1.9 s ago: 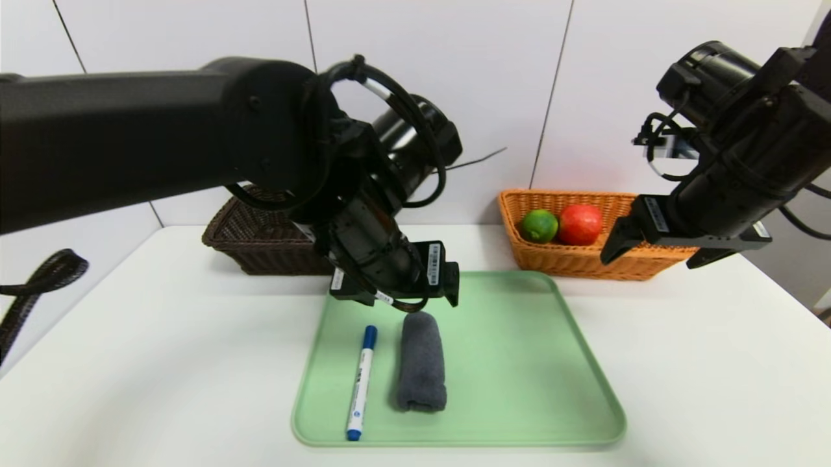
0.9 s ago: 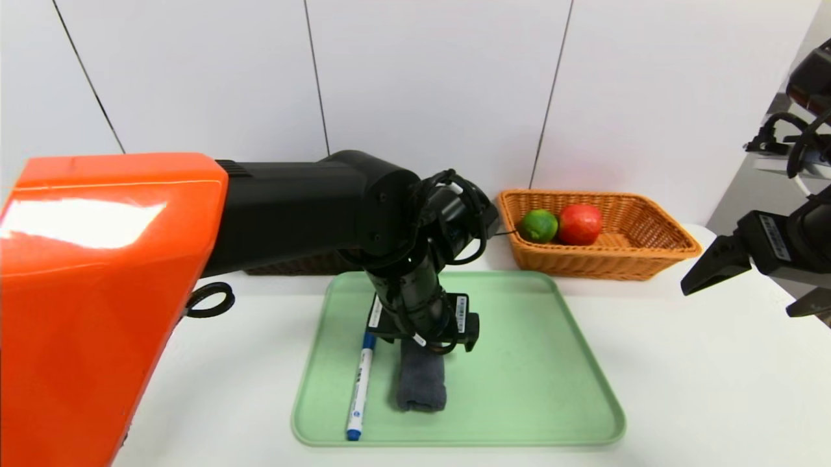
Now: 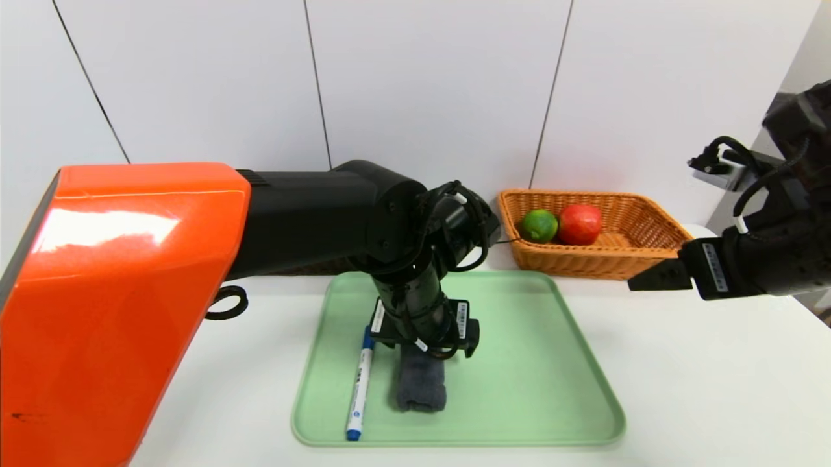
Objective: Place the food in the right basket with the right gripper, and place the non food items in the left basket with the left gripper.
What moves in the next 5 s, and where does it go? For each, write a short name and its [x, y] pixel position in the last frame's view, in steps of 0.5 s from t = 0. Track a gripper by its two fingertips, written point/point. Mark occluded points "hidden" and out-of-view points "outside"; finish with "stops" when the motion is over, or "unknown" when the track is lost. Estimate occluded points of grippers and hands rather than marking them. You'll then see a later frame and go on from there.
rolled gray towel: [422, 362] [422, 362] [422, 362] [422, 362] [431, 343] [395, 288] [327, 215] [281, 191] [275, 209] [279, 215] [282, 215]
robot's left gripper: [397, 343]/[466, 349] [398, 343]/[468, 350] [396, 346]/[466, 353] [414, 352]/[446, 355] [430, 341]/[440, 342] [413, 257]/[423, 256] [327, 196]/[336, 194] [280, 179]/[288, 177] [274, 202]/[281, 201] [264, 211]/[290, 207] [258, 203]/[300, 197]
robot's right gripper: [641, 289]/[718, 282] [674, 284]/[764, 280] [696, 297]/[790, 296] [697, 301]/[791, 299] [695, 306]/[789, 304] [695, 310]/[788, 308] [685, 293]/[777, 292] [683, 284]/[775, 284] [683, 289]/[775, 288] stops

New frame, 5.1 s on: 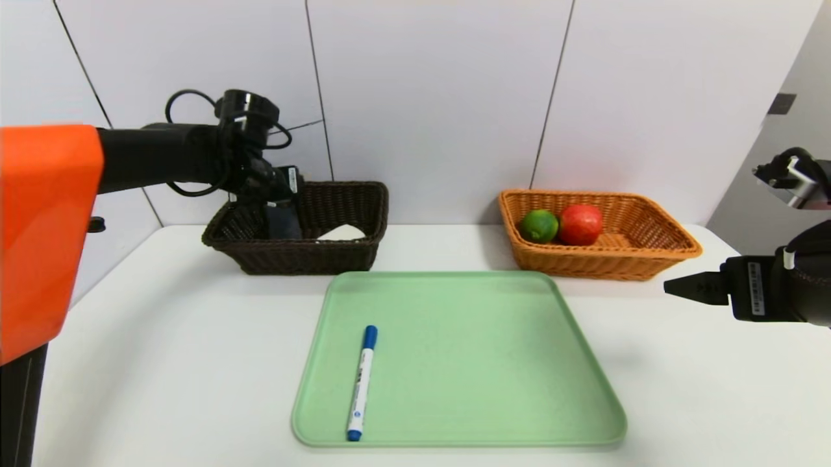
blue and white marker: [362, 381] [362, 381] [362, 381] [362, 381] [362, 381] [362, 381] [362, 381] [362, 381] [369, 376] [380, 368] [382, 343]
robot's left gripper: [260, 196]/[304, 190] [311, 222]/[377, 212] [340, 331]/[423, 324] [338, 369]/[418, 372] [341, 372]/[415, 377] [338, 363]/[408, 365] [339, 364]/[408, 368] [338, 366]/[408, 370] [353, 370]/[390, 372] [369, 371]/[374, 371] [402, 341]/[408, 341]
robot's right gripper: [679, 291]/[771, 291] [677, 296]/[767, 296] [676, 300]/[767, 302] [672, 301]/[763, 304] [672, 303]/[762, 306] [666, 297]/[754, 301] [657, 299]/[744, 302] stops

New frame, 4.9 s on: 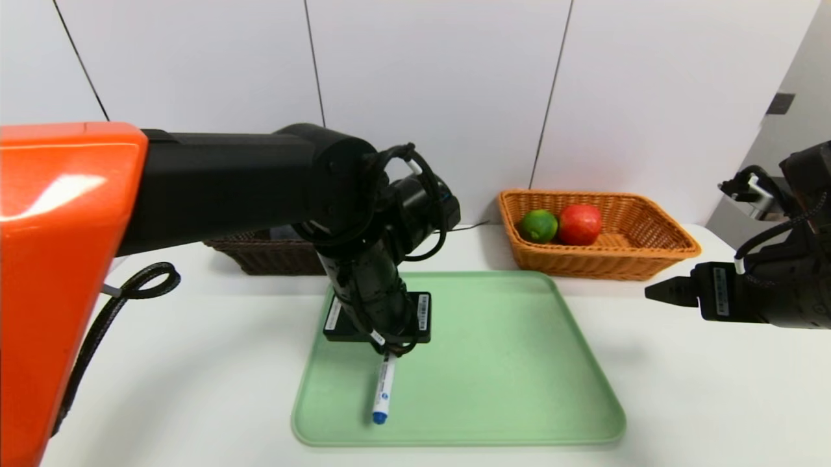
blue and white marker: [388, 362] [365, 290] [341, 219] [326, 178] [326, 197] [326, 217] [327, 225] stops
robot's left gripper: [388, 351]/[394, 351] [428, 241]/[434, 239] [350, 161]/[354, 159] [315, 175]/[319, 173] [305, 191]/[308, 189] [295, 197]/[318, 185] [281, 191]/[322, 173] [219, 175]/[288, 173] outside/[43, 138] outside outside
robot's right gripper: [658, 297]/[746, 301] [658, 298]/[746, 301] [659, 297]/[747, 300] [659, 287]/[747, 290] [654, 282]/[741, 285] [654, 282]/[741, 285] [652, 264]/[738, 265] [604, 178]/[668, 158] [673, 183]/[758, 160] outside outside

